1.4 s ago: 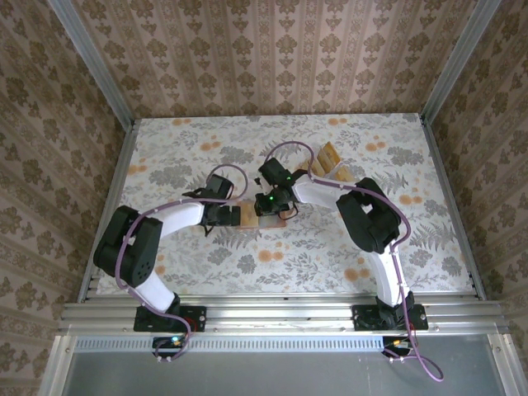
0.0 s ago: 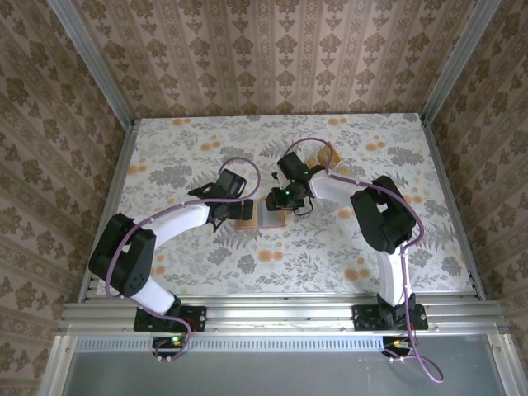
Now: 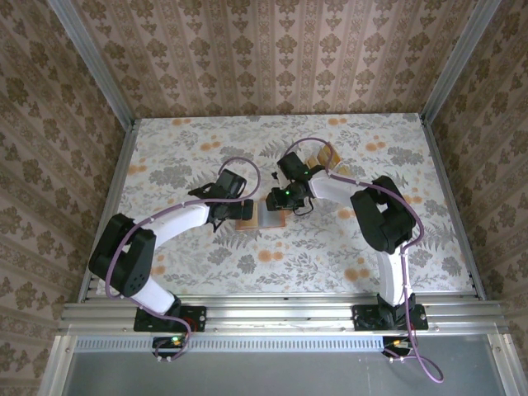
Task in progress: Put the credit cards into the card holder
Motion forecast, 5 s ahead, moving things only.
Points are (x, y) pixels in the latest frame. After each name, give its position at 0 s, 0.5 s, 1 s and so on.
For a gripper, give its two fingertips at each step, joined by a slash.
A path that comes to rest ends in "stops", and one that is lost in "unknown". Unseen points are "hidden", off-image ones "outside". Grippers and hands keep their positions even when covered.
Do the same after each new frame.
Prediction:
robot's left gripper: (217, 206)/(245, 209) (218, 206)/(246, 209) (223, 211)/(250, 215) (232, 214)/(258, 220) (231, 216)/(257, 223) (230, 216)/(257, 222) (229, 215)/(256, 221) (207, 206)/(236, 207) (203, 209)/(231, 209) (207, 211)/(234, 211) (209, 208)/(237, 207)
robot's right gripper: (270, 208)/(278, 207) (266, 206)/(275, 205) (261, 210)/(269, 209) (260, 209)/(268, 209) (260, 209)/(269, 209) (264, 204)/(275, 205) (260, 207)/(272, 208) (237, 201)/(248, 202) (238, 205)/(250, 206) (301, 161)/(313, 163) (340, 166)/(354, 167)

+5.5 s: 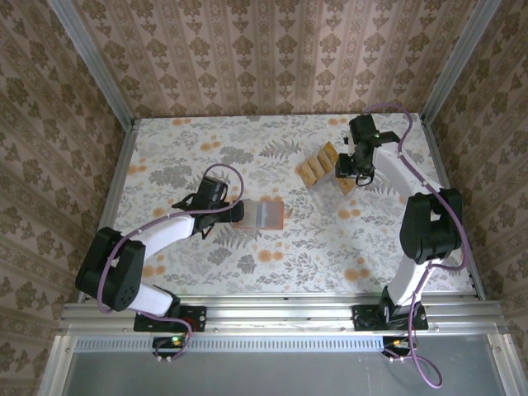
robot's right gripper: (340, 174)/(350, 175) (341, 177)/(343, 177) (343, 167)/(344, 167) (344, 167)/(345, 167) (344, 173)/(345, 173) (337, 175)/(347, 174) (316, 159)/(326, 158) (302, 167)/(312, 166) (303, 168)/(312, 166) (306, 170)/(308, 169) (305, 167)/(305, 167)

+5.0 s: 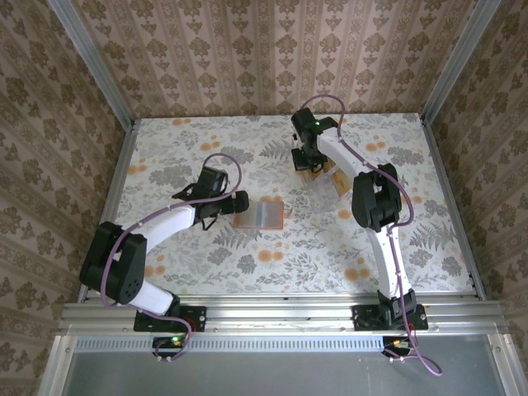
gold credit card: (306, 172) (301, 177) (297, 181) (303, 181) (298, 186) (286, 196) (278, 201) (272, 206) stops
robot's left gripper: (216, 204)/(243, 201) (213, 207)/(239, 205) (226, 206)/(251, 204) (235, 213)/(261, 212) (236, 215)/(263, 215) (225, 212)/(252, 214) (221, 216)/(248, 218) stops
robot's right gripper: (305, 167)/(305, 167) (300, 157)/(300, 157) (300, 182)/(301, 182) (309, 179)/(310, 180) (308, 183)/(308, 184) (292, 196)/(292, 196) (283, 202)/(284, 202) (278, 207)/(279, 207) (276, 208)/(277, 209) stops

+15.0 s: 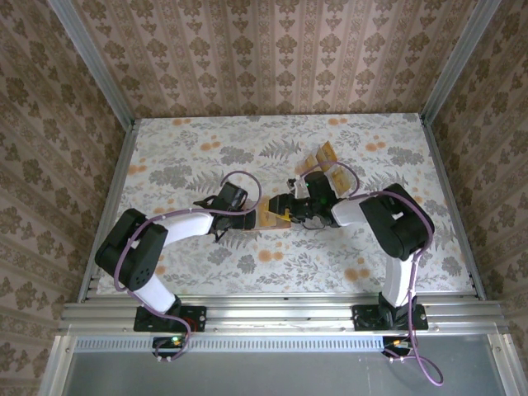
gold credit card: (267, 214) (267, 214) (267, 214) (264, 214) (261, 215) (257, 215) (254, 216) stops
robot's left gripper: (221, 216)/(248, 218) (221, 216)/(249, 218) (222, 216)/(249, 218) (222, 216)/(249, 218) (213, 215)/(241, 215) (206, 220)/(233, 219) (207, 220)/(234, 219) (207, 220)/(234, 219) (205, 219)/(232, 218) (200, 218)/(227, 216) (198, 217)/(225, 215)
robot's right gripper: (267, 208)/(277, 213) (273, 211)/(282, 214) (279, 213)/(279, 213) (273, 215)/(273, 215) (270, 217)/(271, 217) (269, 216)/(270, 216) (264, 218)/(264, 218) (264, 217)/(265, 216) (266, 209)/(267, 209) (265, 212)/(266, 212) (262, 211)/(263, 210)

